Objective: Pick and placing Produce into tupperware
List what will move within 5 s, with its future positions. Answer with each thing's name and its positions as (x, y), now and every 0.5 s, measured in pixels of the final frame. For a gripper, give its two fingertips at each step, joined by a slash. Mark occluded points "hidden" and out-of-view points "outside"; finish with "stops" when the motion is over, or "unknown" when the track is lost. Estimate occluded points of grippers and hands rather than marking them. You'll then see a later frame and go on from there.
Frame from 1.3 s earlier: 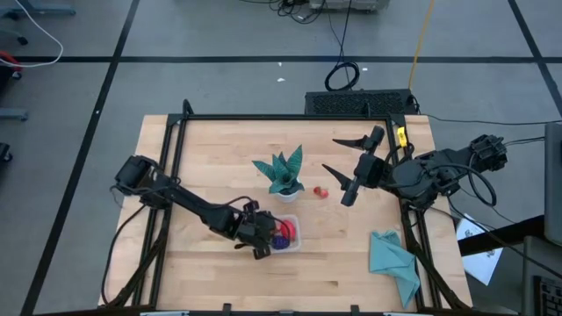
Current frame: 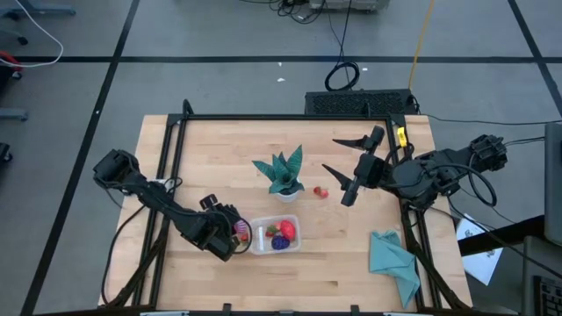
robot's left gripper: (228, 211)/(234, 222) (225, 212)/(230, 223) (229, 218)/(233, 230) (232, 216)/(236, 228) (231, 209)/(238, 230) (231, 213)/(238, 232) (233, 214)/(240, 232) (233, 215)/(240, 233) (235, 217)/(242, 235) (237, 217)/(244, 235) (239, 213)/(245, 232)

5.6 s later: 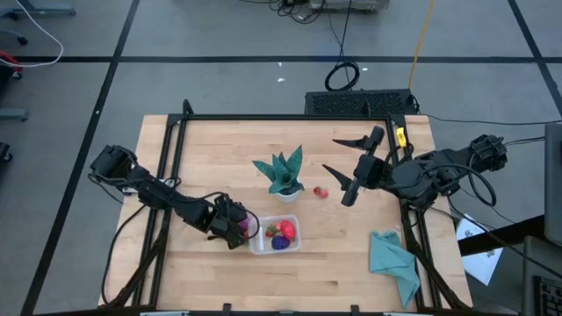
purple striped toy onion: (243, 224) (243, 224) (243, 224) (249, 226) (254, 228) (259, 231) stops
robot's left gripper: (240, 212)/(246, 230) (241, 215)/(245, 229) (241, 215)/(245, 229) (232, 210)/(238, 223) (246, 210)/(249, 225) (259, 226)/(261, 241) stops

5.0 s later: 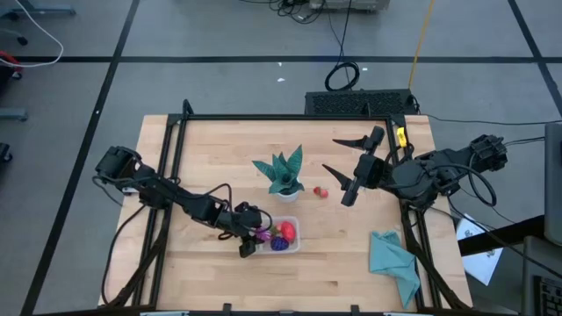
robot's left gripper: (261, 229)/(263, 243) (262, 230)/(264, 244) (262, 227)/(263, 241) (263, 228)/(264, 243) (264, 229)/(264, 245) (263, 228)/(264, 243) (263, 228)/(264, 243) (263, 223)/(265, 242) (258, 216)/(260, 237) (241, 232)/(246, 252) (236, 225)/(242, 244)

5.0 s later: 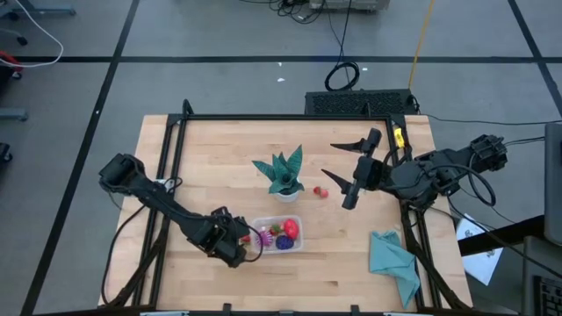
robot's left gripper: (236, 225)/(242, 244) (238, 226)/(243, 245) (238, 225)/(243, 244) (238, 225)/(243, 244) (240, 225)/(241, 244) (247, 227)/(246, 247) (246, 226)/(246, 245) (247, 224)/(248, 243) (247, 224)/(248, 243) (247, 226)/(247, 241) (246, 229)/(247, 239)

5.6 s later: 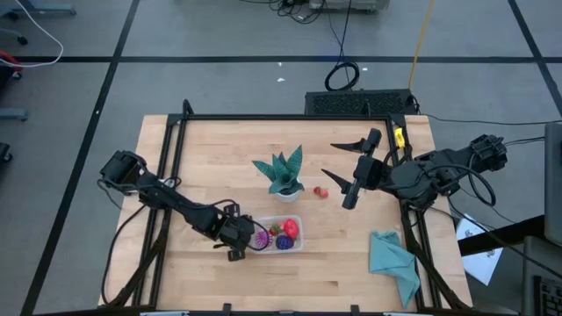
toy strawberry: hidden hidden (242, 232) (271, 228) hidden hidden hidden hidden hidden hidden hidden
robot's left gripper: (245, 231)/(246, 239) (240, 230)/(241, 239) (242, 227)/(243, 236) (267, 224)/(266, 233) (269, 225)/(268, 234) stops

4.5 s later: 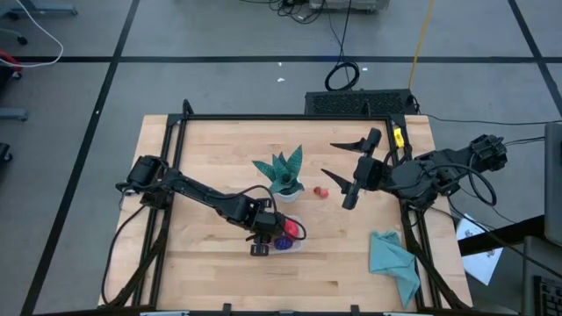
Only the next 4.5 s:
robot's left gripper: (270, 228)/(270, 236) (271, 224)/(270, 237) (262, 216)/(262, 229) (230, 194)/(232, 207) (223, 188)/(225, 200) (221, 186)/(223, 199) (221, 182)/(224, 195) stops
robot's right gripper: (322, 168)/(331, 145) (322, 168)/(331, 145) (322, 168)/(331, 145) (335, 182)/(341, 162) (338, 190)/(343, 173) (330, 199)/(334, 185) (326, 197)/(330, 183) (326, 197)/(329, 183) (324, 198)/(327, 184) (321, 197)/(323, 183)

